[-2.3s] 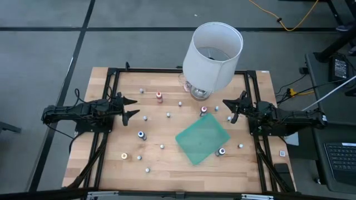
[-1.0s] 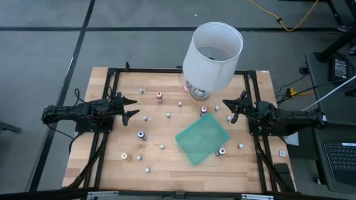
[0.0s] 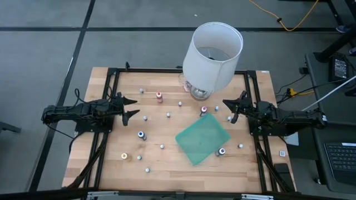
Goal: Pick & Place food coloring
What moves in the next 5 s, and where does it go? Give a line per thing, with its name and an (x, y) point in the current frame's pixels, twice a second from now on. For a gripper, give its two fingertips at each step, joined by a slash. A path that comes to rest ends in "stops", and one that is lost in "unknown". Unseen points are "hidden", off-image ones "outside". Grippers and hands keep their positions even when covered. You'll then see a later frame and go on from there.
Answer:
robot's right gripper: (223, 100)/(223, 100) (223, 100)/(223, 100) (223, 100)/(223, 100) (223, 100)/(223, 100) (223, 100)/(223, 100) (223, 101)/(223, 101) (229, 96)/(229, 95) (235, 98)/(238, 95) (235, 107)/(239, 104) (232, 112)/(237, 109) (231, 116)/(236, 113)

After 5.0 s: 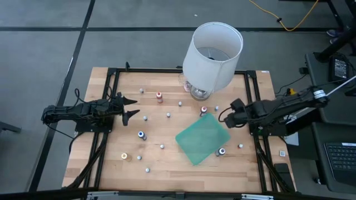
robot's right gripper: (231, 116)/(236, 113) (227, 120)/(232, 117) (227, 118)/(232, 116) (227, 119)/(231, 117) (229, 118)/(229, 117) (230, 114)/(231, 114) (228, 122)/(228, 121) (223, 133)/(223, 132) (222, 135)/(223, 133) (224, 138)/(224, 137) (222, 139)/(222, 137)

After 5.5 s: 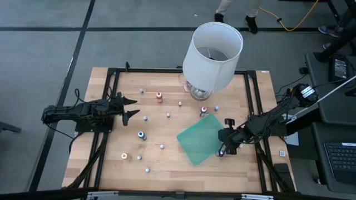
robot's right gripper: (221, 139)/(221, 136) (222, 138)/(222, 135) (224, 132)/(225, 128) (223, 109)/(228, 103) (225, 102)/(231, 98) (216, 103)/(222, 99) (214, 108)/(219, 103) (215, 109)/(220, 104) (217, 108)/(218, 107) (218, 107)/(219, 106) (223, 108)/(224, 107)

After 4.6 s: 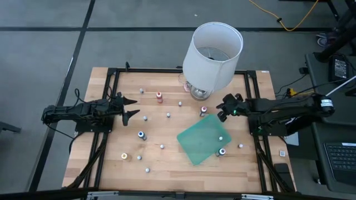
small white-capped food coloring bottle: hidden (222, 112) (217, 130) hidden hidden (217, 143) stops
robot's right gripper: (220, 106)/(221, 105) (222, 112)/(223, 111) (217, 130)/(218, 129) (216, 136)/(216, 134) (219, 141)/(219, 139) (218, 143)/(218, 142) (217, 142)/(217, 140) (218, 141)/(217, 140) (218, 142)/(218, 138) (219, 141)/(219, 137) (231, 135)/(231, 129)

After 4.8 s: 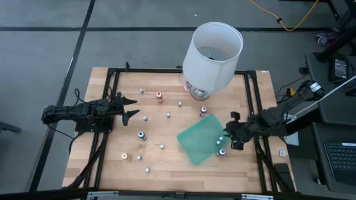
robot's right gripper: (224, 135)/(224, 131) (238, 137)/(240, 130) (239, 142)/(242, 137) (238, 146)/(242, 141) (239, 147)/(243, 142) (239, 148)/(243, 144) (240, 146)/(240, 145) (245, 140)/(246, 139) (238, 132)/(239, 131) (220, 130)/(220, 128) (216, 132)/(217, 131)

